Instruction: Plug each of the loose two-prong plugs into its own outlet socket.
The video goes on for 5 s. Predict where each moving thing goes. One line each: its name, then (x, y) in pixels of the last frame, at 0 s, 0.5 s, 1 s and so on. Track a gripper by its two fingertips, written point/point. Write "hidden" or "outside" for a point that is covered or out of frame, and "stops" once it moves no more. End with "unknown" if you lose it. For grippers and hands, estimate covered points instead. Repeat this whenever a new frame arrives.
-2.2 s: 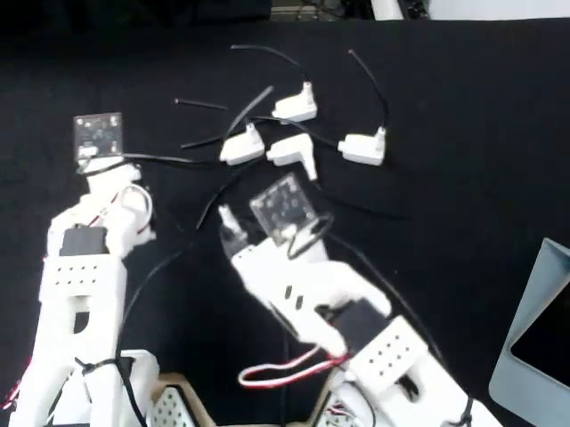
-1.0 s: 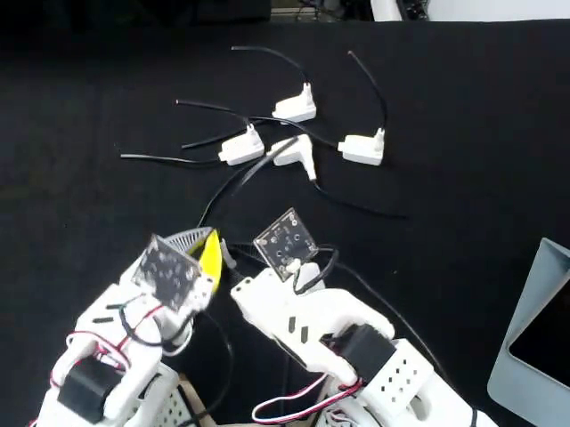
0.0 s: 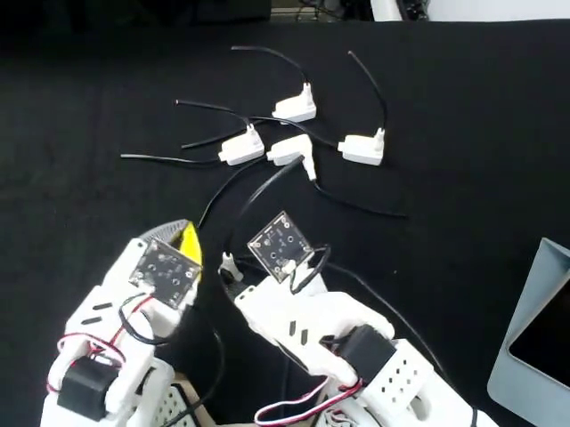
white two-prong plug with black cord: (231, 267) (236, 272) (232, 279) (214, 286) (264, 230) (340, 191) (374, 184) (387, 181) (387, 181) (383, 182) (375, 182)
white outlet socket with black cord: hidden hidden hidden (284, 277) hidden (284, 277) hidden (267, 279) (243, 271) (227, 267) (228, 270)
left gripper: (191, 222)/(186, 221) (220, 243)/(216, 240) (237, 258)/(233, 254) (237, 264)/(232, 261) (199, 230)/(195, 228) (223, 243)/(212, 238) (290, 274)/(258, 263) (303, 282)/(263, 272) (265, 262)/(230, 259) (248, 259)/(214, 254) (250, 272)/(216, 260)
right gripper: (220, 269)/(235, 259) (227, 273)/(241, 264) (225, 280)/(238, 271) (210, 293)/(222, 282) (255, 238)/(272, 230) (332, 195)/(350, 192) (365, 187)/(384, 187) (379, 183)/(397, 185) (379, 183)/(397, 185) (374, 184)/(393, 185) (367, 185)/(386, 186)

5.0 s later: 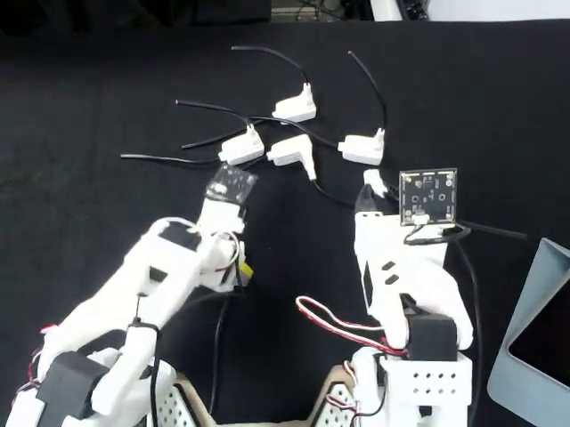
white two-prong plug with black cord: (375, 182) (374, 183) (367, 189) (302, 221) (251, 233) (242, 239) (240, 243) (237, 246) hidden hidden (243, 222)
white outlet socket with black cord: (228, 270) hidden (224, 260) (224, 260) (224, 260) (224, 260) (225, 260) (225, 261) (222, 264) (221, 264) (238, 237)
left gripper: (250, 272)/(216, 260) (238, 276)/(214, 252) (228, 257)/(206, 239) (173, 234)/(143, 233) (137, 241)/(110, 245) (133, 244)/(108, 250) stops
right gripper: (367, 185)/(386, 186) (366, 186)/(385, 186) (358, 192)/(377, 192) (295, 227)/(313, 222) (246, 241)/(262, 233) (237, 247)/(252, 237) (234, 250)/(249, 240) (232, 251)/(247, 242) (227, 255)/(243, 245) (222, 255)/(237, 244) (237, 227)/(253, 217)

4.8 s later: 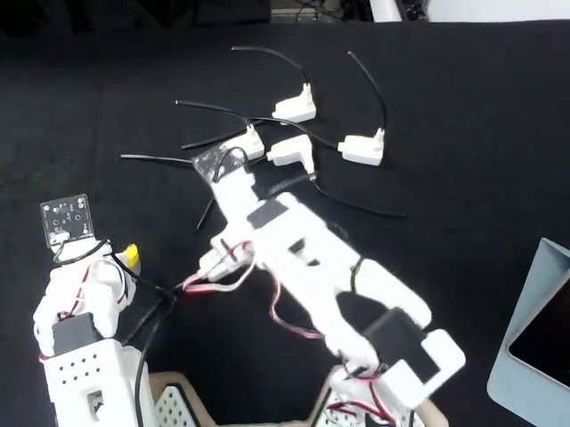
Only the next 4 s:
white two-prong plug with black cord: (224, 246) (272, 188) (282, 176) stops
white outlet socket with black cord: (222, 261) (261, 202) (268, 191) stops
left gripper: (134, 245)/(108, 250) (134, 246)/(108, 251) (131, 248)/(109, 252) (132, 246)/(115, 248) (135, 243)/(123, 244) (147, 246)/(138, 245) (161, 259)/(154, 257) (161, 273)/(154, 272) (160, 285)/(153, 283)
right gripper: (219, 251)/(234, 240) (264, 192)/(281, 183) (289, 183)/(311, 175) (306, 202)/(324, 196) (322, 224)/(334, 222) (332, 251)/(341, 250) (335, 278)/(343, 276) (338, 287)/(345, 286) (338, 287)/(345, 286)

